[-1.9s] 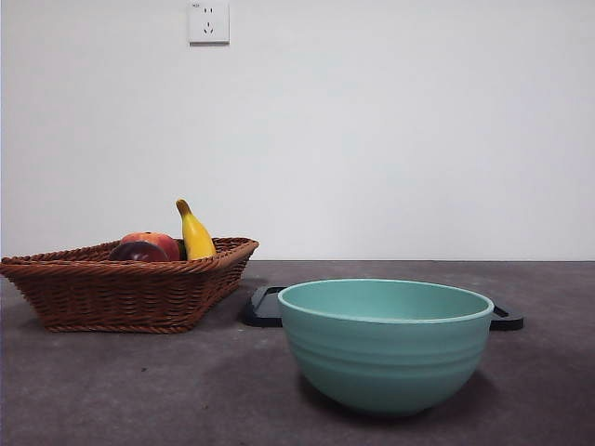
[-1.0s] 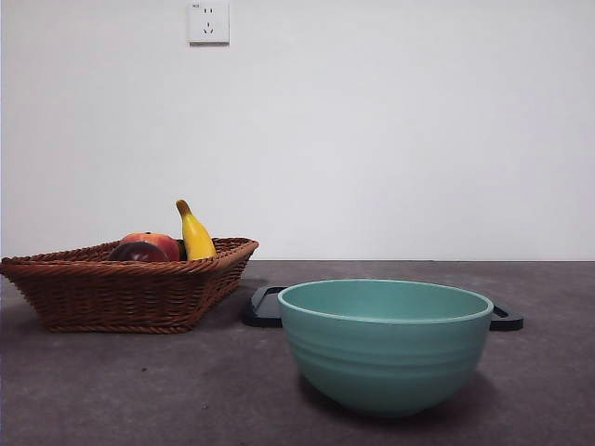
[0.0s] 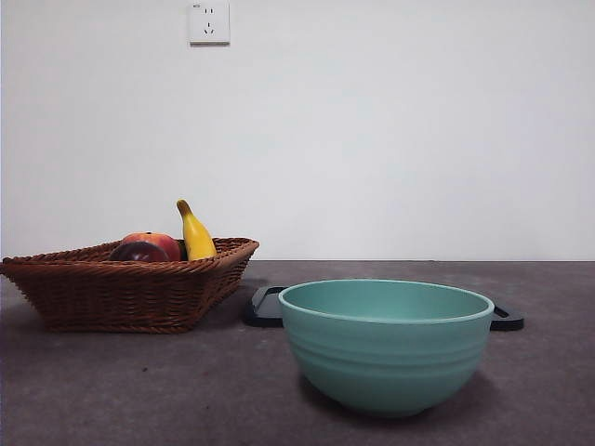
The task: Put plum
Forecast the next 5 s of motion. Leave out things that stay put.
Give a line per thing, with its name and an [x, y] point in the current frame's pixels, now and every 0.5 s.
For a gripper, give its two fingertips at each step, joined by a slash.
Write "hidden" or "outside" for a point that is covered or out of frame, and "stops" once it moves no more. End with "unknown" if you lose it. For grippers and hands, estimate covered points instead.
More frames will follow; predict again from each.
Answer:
dark red plum: [139, 269] [139, 269] [139, 269] [139, 269] [139, 269] [139, 269] [139, 269] [139, 269] [152, 185] [270, 142] [350, 213]
left gripper: outside outside outside [69, 124]/[124, 89] [98, 189]/[153, 170] [111, 221]/[163, 212] [114, 268]/[165, 266] [115, 276]/[164, 274] [130, 185]/[182, 190] [238, 148]/[306, 128] [319, 213]/[389, 201]

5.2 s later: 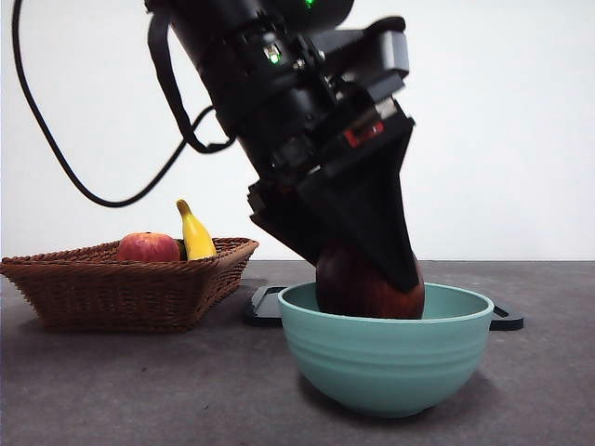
dark red plum: [370, 290] [377, 319] [372, 330] [374, 327] [374, 327] [374, 327] [374, 327] [374, 327] [373, 325] [370, 321] [342, 227]
teal bowl: [385, 345] [385, 345] [380, 344] [384, 346] [384, 346] [384, 346] [384, 346] [384, 346] [383, 344] [381, 341] [346, 241]
left gripper: [346, 283]/[410, 289] [358, 311]/[426, 330] [351, 320]/[430, 335] [318, 169]/[385, 161] [286, 35]/[339, 0] outside [35, 74]/[60, 0] stops
right gripper: outside outside outside outside outside outside outside [465, 152]/[521, 203] [426, 269]/[469, 285] [425, 310]/[442, 314] [392, 224]/[403, 226]

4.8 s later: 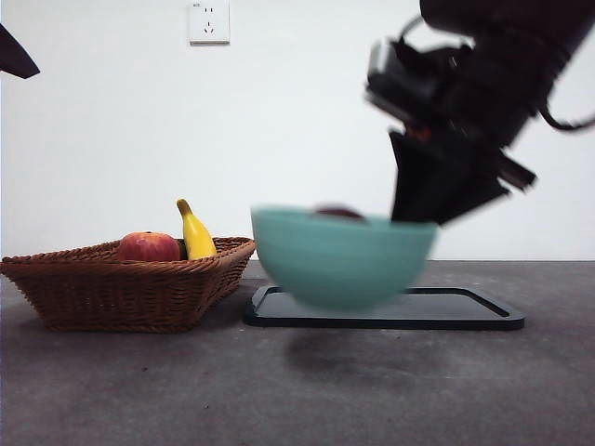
dark red plum: [338, 241] [346, 213] [371, 267] stops
teal bowl: [344, 257] [349, 223] [374, 277] stops
left gripper: [36, 74]/[61, 0] [39, 72]/[64, 0] [39, 72]/[64, 0] [39, 72]/[64, 0] [39, 72]/[64, 0] [39, 72]/[64, 0] [43, 72]/[68, 0] [138, 57]/[173, 2] [287, 90]/[340, 43] [339, 180]/[395, 161] [346, 250]/[403, 245]
right gripper: [395, 235]/[407, 238] [389, 211]/[397, 214] [411, 263]/[420, 265] [419, 140]/[444, 150] outside [555, 17]/[585, 57] [554, 16]/[584, 57] [552, 11]/[580, 54] [556, 14]/[586, 57] outside outside

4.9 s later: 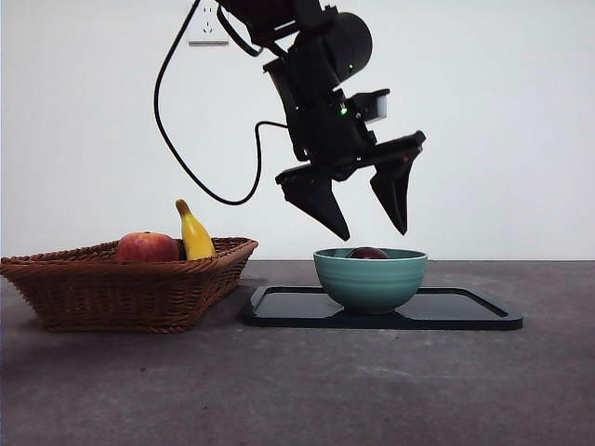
dark red plum: [368, 269] [368, 269] [368, 269] [340, 136] [308, 29] [269, 1] [240, 17] [239, 61] [230, 104] [215, 151] [197, 192]
teal bowl: [371, 280] [369, 279] [369, 280] [370, 280] [372, 280] [374, 280] [375, 280] [378, 280] [381, 280] stops
left gripper: [347, 239]/[403, 233] [345, 276]/[401, 273] [353, 275]/[395, 272] [320, 142]/[368, 133] [285, 33]/[336, 24] [245, 2]/[295, 0] [217, 17]/[267, 16] [215, 60]/[268, 60] [207, 102]/[260, 105] [192, 147]/[246, 153] [174, 186]/[229, 197]

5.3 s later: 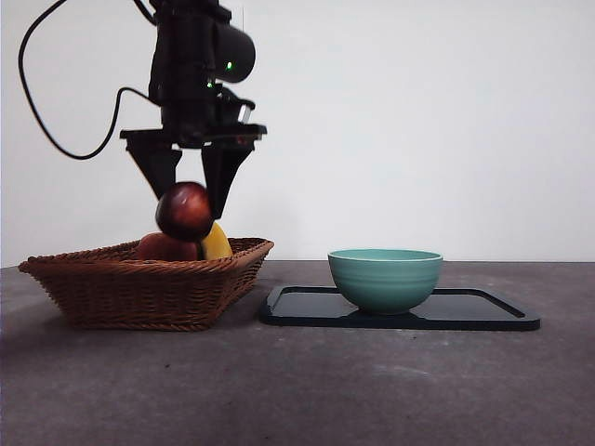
dark red plum: [185, 212] [154, 250] [143, 263] [129, 269] [124, 269] [118, 269] stops
teal bowl: [386, 280] [384, 280] [383, 280] [381, 280] [378, 280] [371, 280] stops
left gripper: [163, 205]/[218, 218] [133, 244]/[188, 260] [127, 255]/[183, 270] [130, 252]/[191, 267] [137, 209]/[196, 218] [125, 50]/[183, 43] outside outside outside outside outside

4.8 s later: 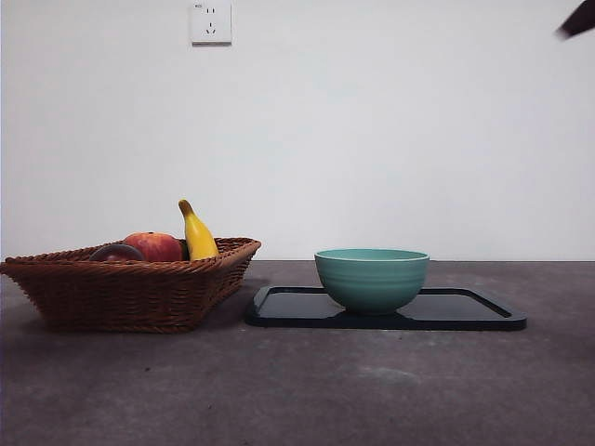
teal bowl: [372, 280] [372, 280] [372, 280] [372, 242] [384, 128] [394, 132] [384, 270] [380, 326] [378, 336] stops
right gripper: [525, 0]/[561, 35] [418, 147]/[462, 168] [408, 223]/[439, 234] [406, 233]/[423, 237] [429, 126]/[438, 129] [443, 124]/[455, 128] [428, 250]/[441, 253] [425, 302]/[439, 303] [408, 310]/[461, 316] [414, 61]/[460, 97] outside

